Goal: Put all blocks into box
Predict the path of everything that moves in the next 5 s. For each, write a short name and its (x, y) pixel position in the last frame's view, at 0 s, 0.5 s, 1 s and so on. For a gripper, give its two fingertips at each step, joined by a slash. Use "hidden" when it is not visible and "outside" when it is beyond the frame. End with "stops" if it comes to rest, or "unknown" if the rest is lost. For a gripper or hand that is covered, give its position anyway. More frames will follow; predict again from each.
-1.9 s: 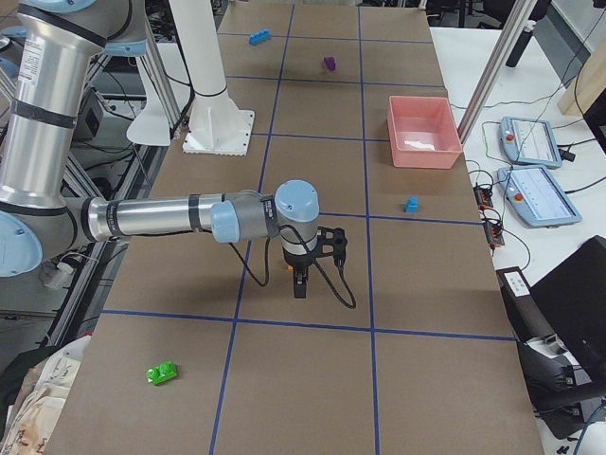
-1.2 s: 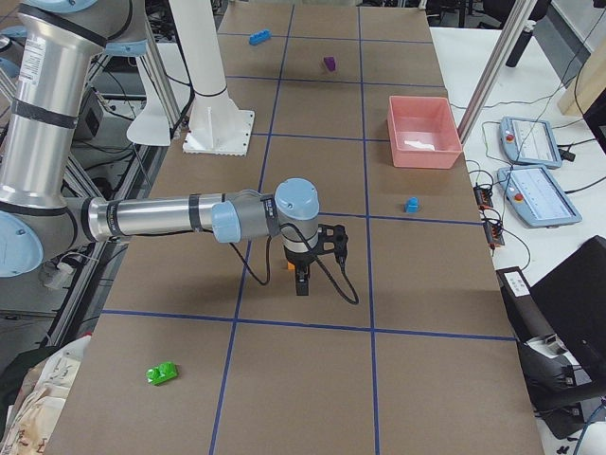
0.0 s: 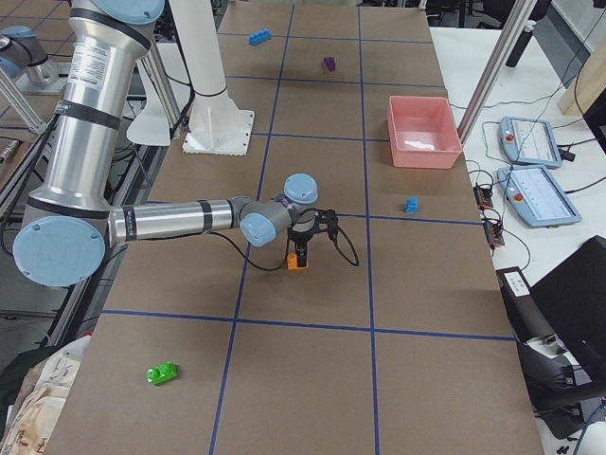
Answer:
orange block: (297, 262) (298, 262) (299, 262) (328, 234) (365, 199) (401, 166) (409, 157) (417, 149) (421, 144) (414, 148) hidden
robot's left gripper: outside outside outside outside outside outside outside outside outside/(328, 0) outside/(329, 0) outside/(340, 1)
robot's right gripper: (300, 240)/(302, 265) (295, 249)/(297, 272) (295, 257)/(296, 267) (320, 232)/(320, 240) (357, 189)/(358, 196) (399, 160)/(399, 167) (427, 141)/(428, 148) (426, 139)/(426, 145) (419, 139)/(419, 146) (421, 132)/(422, 145) (425, 118)/(426, 136)

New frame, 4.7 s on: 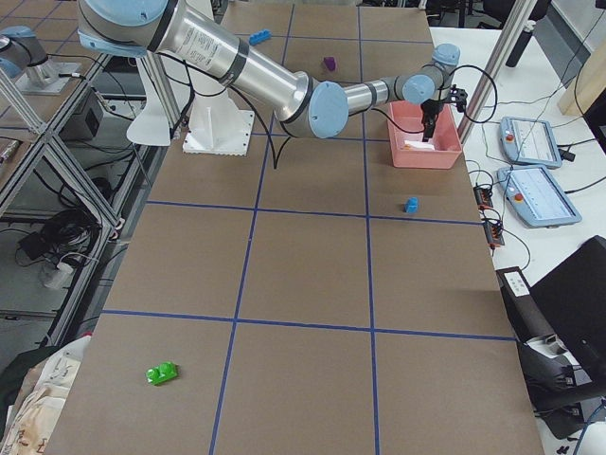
purple block: (329, 64) (329, 64) (329, 64) (329, 64) (329, 64) (333, 64) (338, 64) (343, 64) (367, 74) (395, 86) (413, 101)
robot's left gripper: outside/(333, 0) outside/(341, 5) (344, 26)/(334, 32) (337, 48)/(326, 54) (332, 58)/(320, 64) (328, 63)/(321, 66) (328, 62)/(325, 64) (341, 65)/(341, 68) (365, 74)/(367, 76) (396, 88)/(399, 91) (415, 93)/(419, 98)
robot's right gripper: (423, 124)/(424, 141) (423, 122)/(424, 140) (401, 149)/(403, 169) (376, 171)/(379, 192) (374, 173)/(378, 195) (374, 173)/(377, 195) (374, 174)/(378, 195) (377, 174)/(380, 195) (388, 171)/(394, 193) (399, 174)/(407, 195) (407, 176)/(415, 197)

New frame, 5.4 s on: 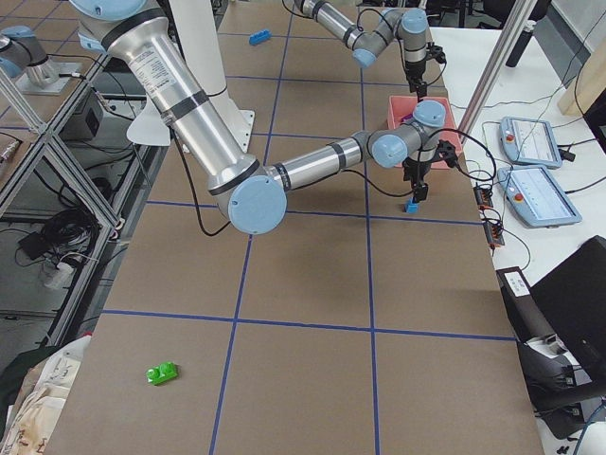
small blue block: (411, 205) (411, 205) (412, 204) (412, 203) (414, 193) (416, 173) (418, 153) (424, 146) (430, 147) stops
robot's left gripper: (413, 93)/(420, 103) (399, 92)/(406, 102) (397, 92)/(403, 101) (395, 94)/(400, 104) (394, 95)/(399, 104) (391, 94)/(397, 103) (381, 85)/(382, 93) (377, 80)/(378, 88) (360, 65)/(359, 72) (335, 44)/(331, 51) (301, 23)/(297, 30)
robot's right gripper: (407, 181)/(415, 202) (413, 186)/(420, 206) (414, 191)/(421, 210) (409, 199)/(413, 211) (422, 187)/(423, 194) (440, 140)/(439, 147) (429, 128)/(428, 135) (418, 122)/(415, 139) (401, 122)/(400, 139) (377, 143)/(379, 162) (359, 156)/(361, 176)

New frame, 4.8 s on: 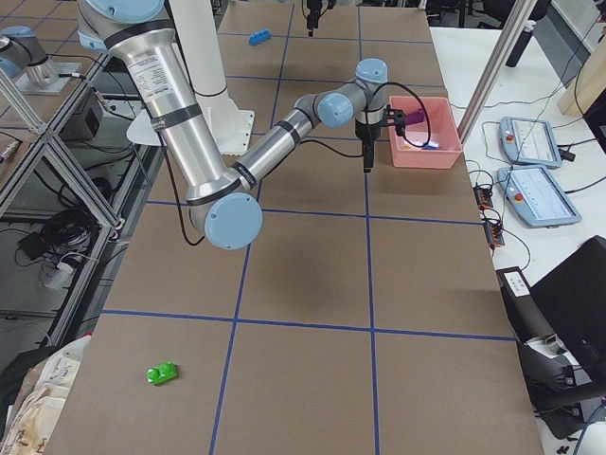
robot's left gripper: (313, 29)/(309, 37) (283, 15)/(281, 22) (270, 13)/(274, 18) (268, 19)/(272, 25) (263, 26)/(265, 33) (261, 27)/(262, 33) (261, 28)/(261, 34) (261, 29)/(261, 35) (260, 31)/(260, 36) stops
robot's right gripper: (365, 152)/(367, 172) (353, 159)/(355, 179) stops

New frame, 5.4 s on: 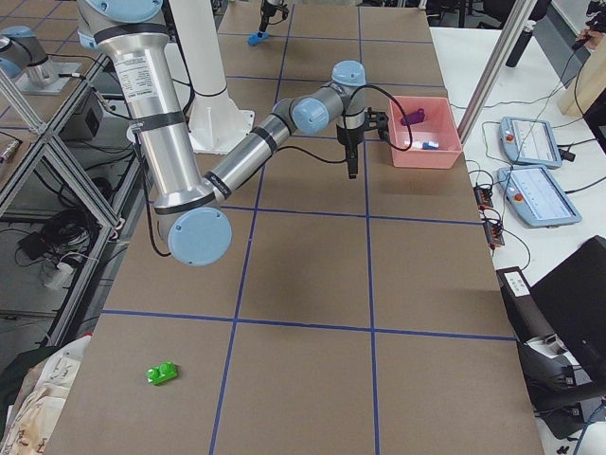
long blue block: (258, 37) (256, 35) (255, 33) (268, 35) (293, 40) (325, 51) (356, 61) (385, 79) (413, 98) (416, 109) (419, 121)
robot's left gripper: (257, 31)/(256, 37) (257, 34)/(256, 38) (256, 34)/(256, 36) (266, 35)/(265, 36) (297, 41)/(297, 40) (327, 47)/(328, 46) (361, 58)/(364, 58) (401, 83)/(405, 84) (415, 94)/(420, 96) (401, 98)/(412, 107) (378, 86)/(382, 96)
robot's right gripper: (351, 158)/(353, 178) (351, 158)/(353, 178) (349, 161)/(352, 181) (343, 178)/(347, 199) (325, 205)/(332, 229) (307, 235)/(316, 262) (297, 253)/(306, 281) (292, 259)/(300, 289) (291, 261)/(298, 291) (285, 265)/(292, 295) (250, 289)/(254, 320)

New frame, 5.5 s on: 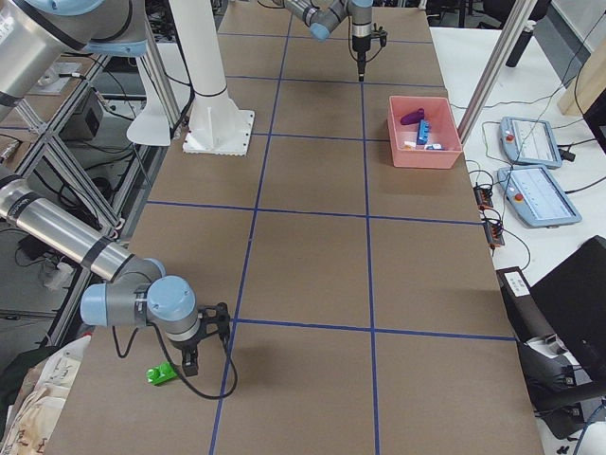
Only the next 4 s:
green block: (162, 373) (162, 373) (163, 373) (174, 374) (186, 375) (239, 351) (309, 289) (372, 222) (399, 161)
robot's left gripper: (361, 73)/(361, 82) (358, 69)/(358, 77) (357, 67)/(357, 75) (355, 64)/(355, 73) (354, 63)/(354, 72) (347, 56)/(345, 65) (347, 36)/(341, 46) (348, 12)/(341, 21) outside/(339, 6)
robot's right gripper: (193, 334)/(195, 367) (162, 360)/(161, 394) (157, 358)/(157, 389) (155, 363)/(155, 381) (167, 369)/(168, 382) (228, 351)/(231, 363) (310, 278)/(312, 289) (368, 212)/(369, 222) (397, 152)/(397, 160)

